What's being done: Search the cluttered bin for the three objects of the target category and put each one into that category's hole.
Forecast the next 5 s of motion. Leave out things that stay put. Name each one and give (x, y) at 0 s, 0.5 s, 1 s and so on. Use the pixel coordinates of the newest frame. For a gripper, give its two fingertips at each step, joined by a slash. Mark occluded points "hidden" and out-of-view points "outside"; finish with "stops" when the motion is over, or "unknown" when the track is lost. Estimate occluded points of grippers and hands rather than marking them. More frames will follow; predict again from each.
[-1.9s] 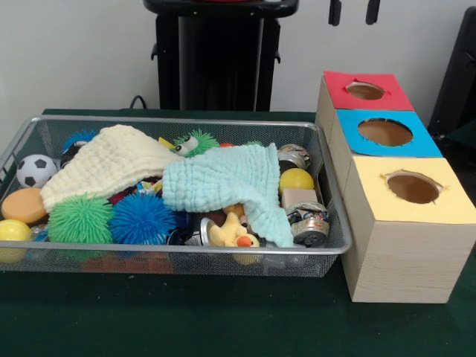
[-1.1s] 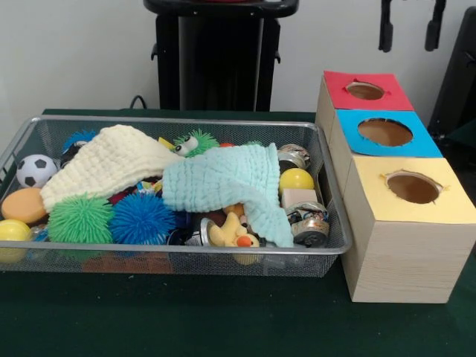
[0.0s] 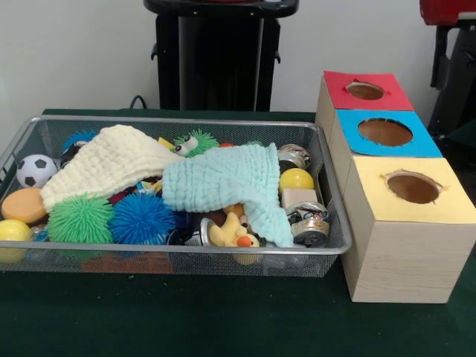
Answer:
gripper: outside/(438, 89) (453, 143)/(407, 141) (436, 189)/(389, 186) (440, 206)/(392, 203) (432, 215)/(381, 213) (398, 227)/(346, 225) (345, 233)/(294, 232) (320, 194)/(273, 194) (343, 142)/(297, 144) (349, 128)/(305, 129) (339, 133)/(300, 134)

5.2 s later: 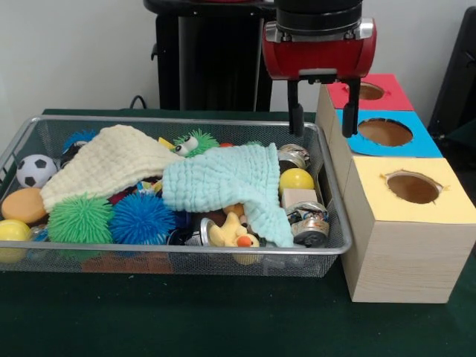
gripper: (337, 135)/(299, 136) (320, 135)/(283, 136) (273, 155)/(238, 155) (250, 179)/(217, 178) (254, 211)/(222, 211) (270, 226)/(240, 226) (276, 231)/(244, 232) (269, 233)/(237, 234) (225, 226)/(194, 225) (219, 209)/(189, 209) (236, 200)/(207, 201)

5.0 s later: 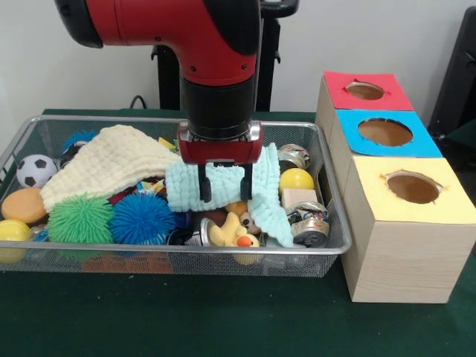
brown plush dog: (245, 216) (248, 215) (257, 215) (259, 215) (259, 215) (261, 215) (259, 214) (258, 214) (258, 215) (257, 216) (253, 216)
gripper: (237, 200)/(207, 201) (253, 206)/(224, 208) (274, 215)/(247, 217) (274, 215)/(247, 217) (274, 215)/(246, 217) (283, 217)/(255, 220) (310, 222)/(282, 225) (320, 220)/(292, 224) (307, 223)/(278, 226) (275, 229)/(246, 231) (270, 230)/(241, 232)

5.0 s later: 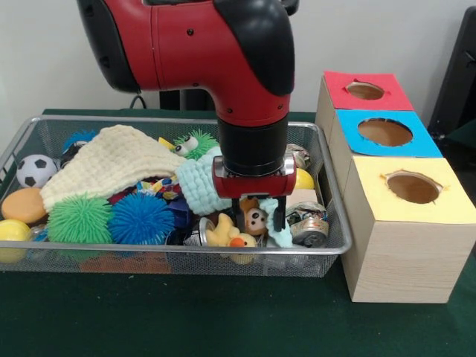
gripper: (270, 230)/(241, 232) (273, 228)/(244, 230) (279, 210)/(248, 212) (280, 209)/(248, 211) (272, 217)/(239, 219) (258, 222)/(226, 222) (247, 231)/(215, 231) (249, 270)/(217, 270) (257, 283)/(226, 284) (248, 278)/(216, 278) (241, 266)/(206, 266)

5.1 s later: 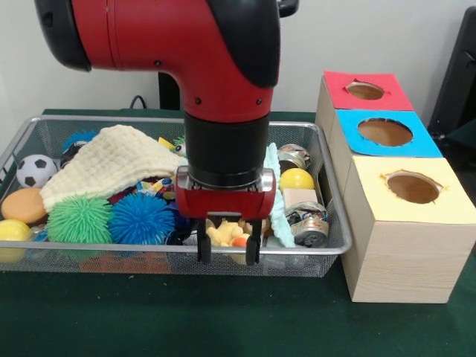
gripper: (241, 264)/(206, 264) (244, 237)/(210, 238) (242, 226)/(209, 227) (245, 227)/(212, 227) (249, 215)/(218, 216) (245, 204)/(215, 206) (245, 212)/(215, 213) (263, 218)/(235, 221) (268, 219)/(239, 222) (265, 223)/(236, 225) (249, 234)/(220, 236)

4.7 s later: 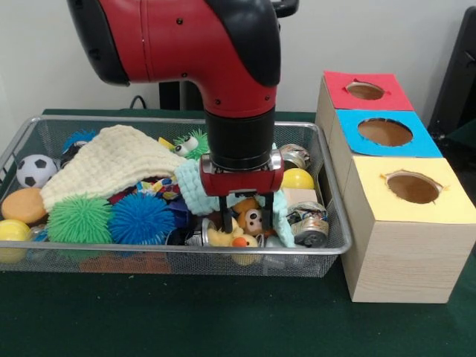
yellow plush duck: (233, 240) (231, 240) (232, 240) (235, 244) (237, 247) (236, 248) (232, 239) (223, 209) (217, 191) (216, 190) (216, 186)
gripper: (257, 230)/(228, 233) (247, 236)/(218, 238) (245, 240)/(216, 242) (249, 262)/(220, 264) (248, 264)/(219, 266) (248, 265)/(219, 267) (244, 258)/(215, 261) (237, 219)/(207, 221) (218, 204)/(218, 204) stops

